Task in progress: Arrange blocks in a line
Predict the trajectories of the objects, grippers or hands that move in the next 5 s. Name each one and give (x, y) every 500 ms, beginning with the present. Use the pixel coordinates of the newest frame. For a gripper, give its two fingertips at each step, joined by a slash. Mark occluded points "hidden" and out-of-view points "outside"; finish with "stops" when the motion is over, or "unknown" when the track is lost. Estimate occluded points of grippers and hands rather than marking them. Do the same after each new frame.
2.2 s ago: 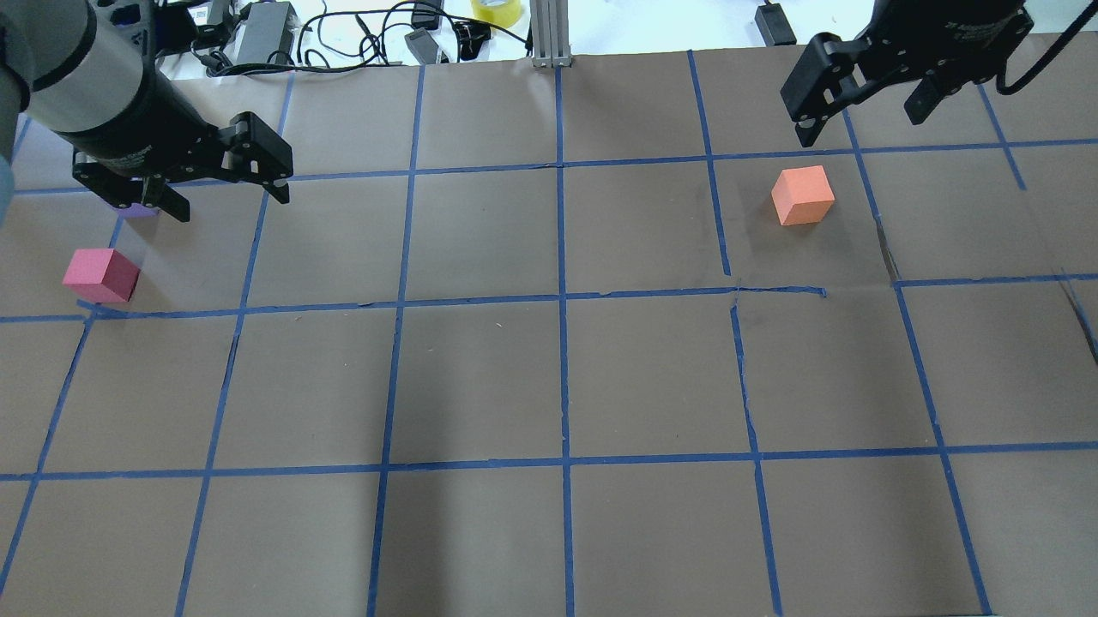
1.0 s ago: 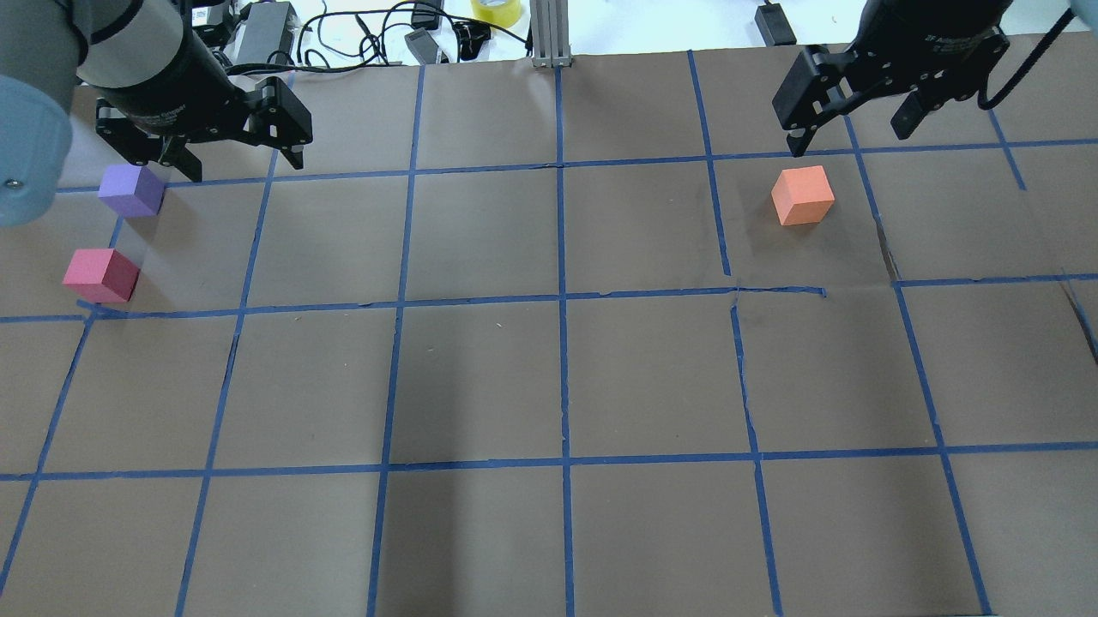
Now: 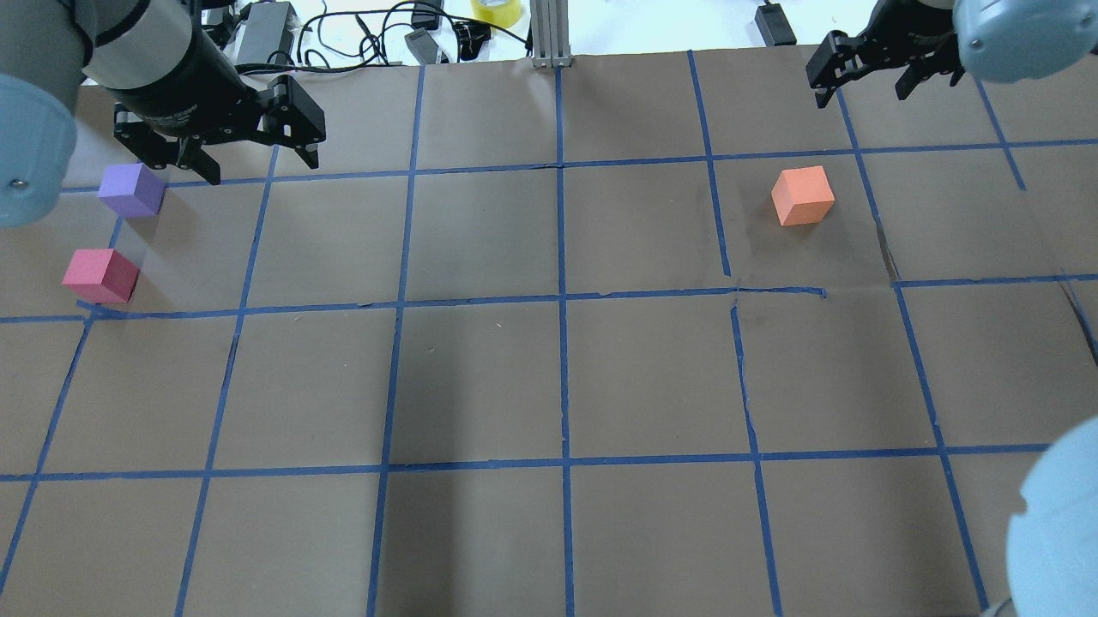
orange block: (803, 195) (803, 195) (803, 195) (803, 195) (803, 196) (804, 197) (784, 189) (667, 200) (557, 243) (510, 264) (508, 258)
robot's right gripper: (824, 100)/(898, 93) (806, 137)/(865, 131) (806, 137)/(864, 133) (769, 157)/(826, 152) (780, 176)/(837, 170) (777, 205)/(831, 200) (768, 203)/(804, 200) (647, 205)/(686, 204) (522, 260)/(560, 265) (493, 267)/(529, 273) (495, 265)/(531, 270)

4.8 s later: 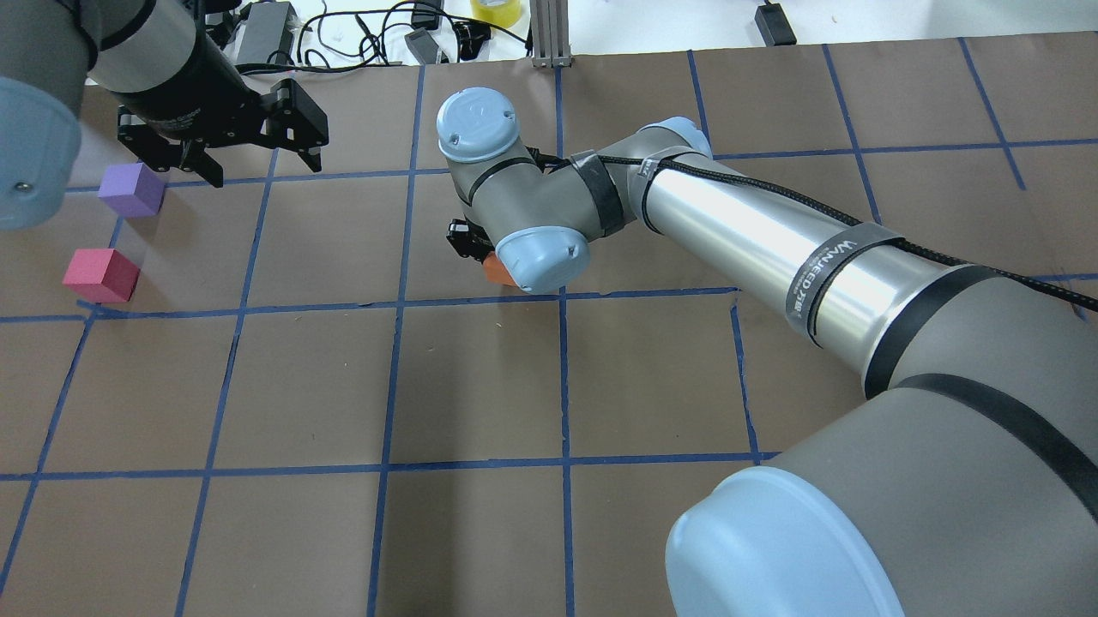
robot's left gripper: (225, 179)/(314, 164) (225, 179)/(314, 164) (225, 180)/(314, 164) (225, 180)/(314, 164) (225, 180)/(314, 164) (226, 181)/(315, 166) (254, 185)/(335, 171) (320, 183)/(390, 174) (405, 192)/(470, 191) (464, 208)/(526, 210) (477, 223)/(536, 226)
robot's right gripper: (493, 265)/(529, 271) (500, 263)/(536, 267) (498, 255)/(533, 259) (499, 261)/(535, 265) (487, 248)/(544, 255) (544, 190)/(608, 197) (738, 129)/(817, 126) (830, 126)/(927, 120) (826, 146)/(925, 134) (829, 155)/(929, 139) (831, 157)/(932, 141)

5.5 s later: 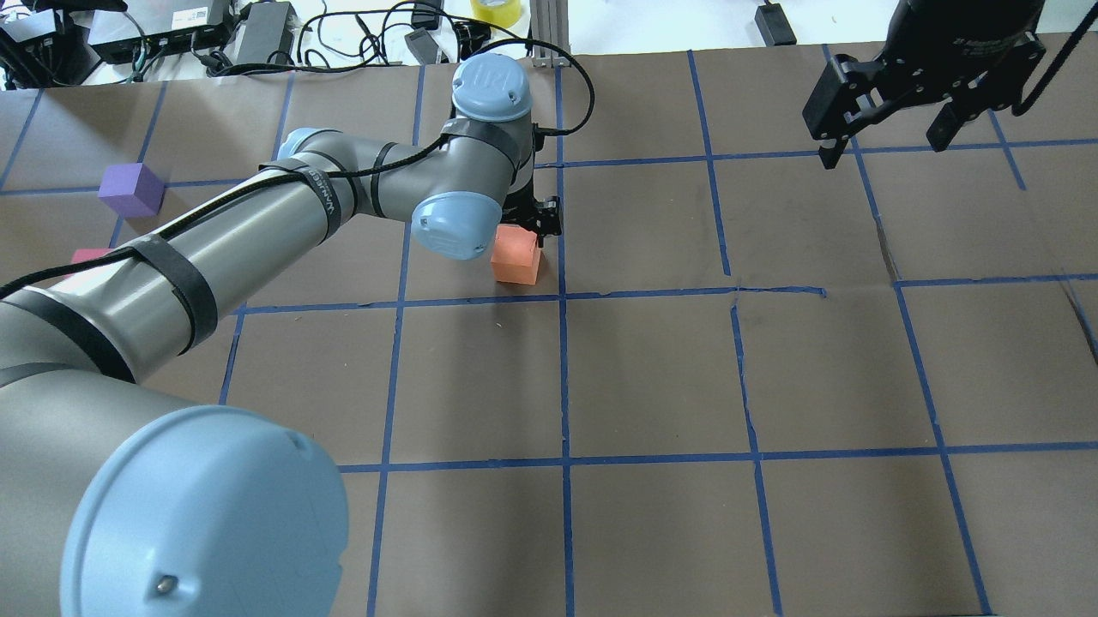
orange block: (516, 255) (514, 255) (511, 255) (506, 242) (402, 221) (295, 200) (199, 183) (150, 182) (101, 182) (84, 199) (84, 209)
robot's left gripper: (480, 235)/(538, 238) (482, 242)/(538, 245) (490, 246)/(532, 249) (489, 234)/(523, 235) (414, 202)/(447, 199) (293, 183)/(327, 179) (170, 178)/(206, 175) (101, 175)/(137, 173) (85, 176)/(118, 173) (69, 194)/(102, 191) (68, 205)/(101, 202)
robot's right gripper: (829, 160)/(930, 144) (829, 162)/(929, 147) (827, 165)/(927, 150) (821, 175)/(919, 162) stops

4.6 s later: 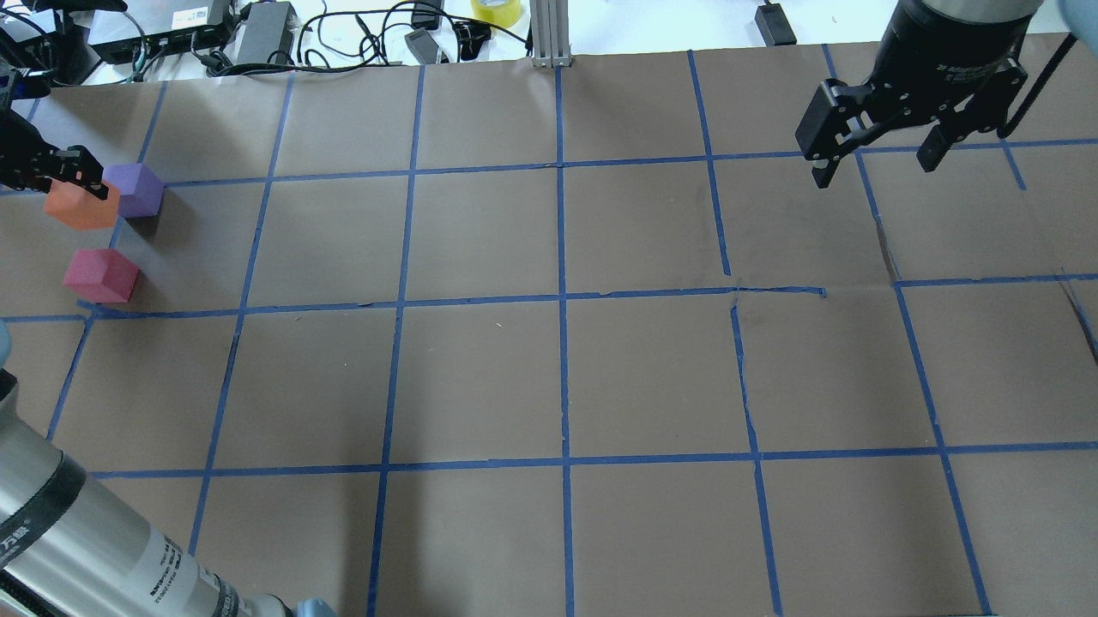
orange block: (82, 201) (84, 210) (94, 219) (108, 228) (114, 232) stops
robot's left gripper: (68, 196)/(101, 193) (69, 205)/(101, 203) (79, 214)/(111, 212) (92, 224)/(123, 221) (100, 229)/(131, 226) (101, 228)/(130, 226) (101, 227)/(131, 226) (108, 231)/(137, 230) (100, 229)/(141, 228) (73, 212)/(127, 210) (3, 192)/(67, 189)

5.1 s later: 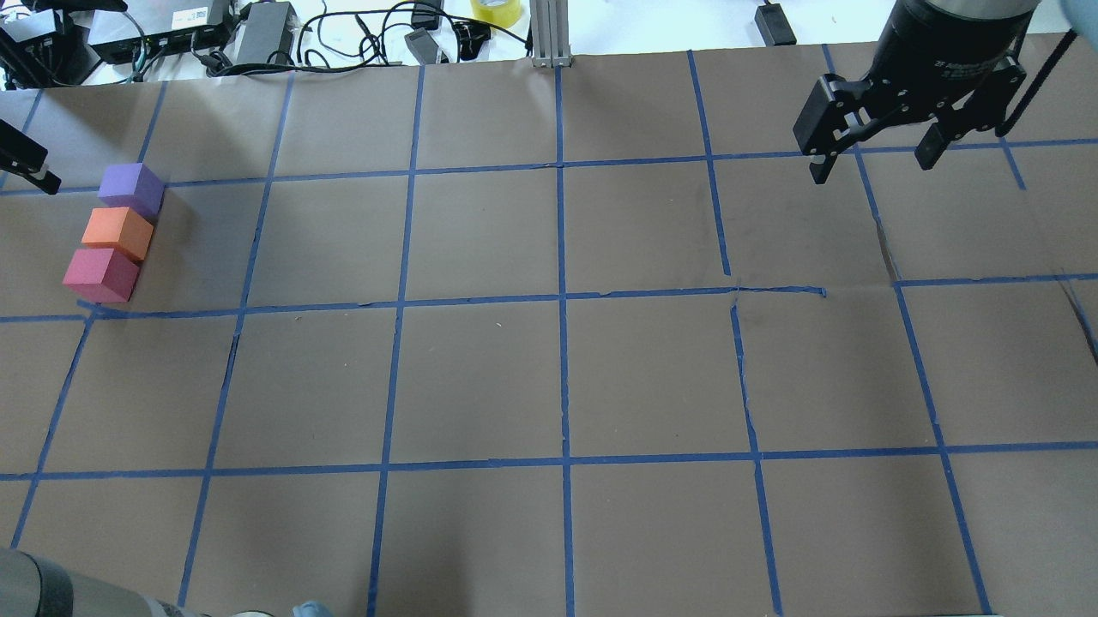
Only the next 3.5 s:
robot's left gripper: outside/(56, 189) (46, 180)/(124, 177) (247, 142)/(328, 137) (274, 147)/(359, 144) (259, 162)/(348, 156) (249, 167)/(340, 162) stops

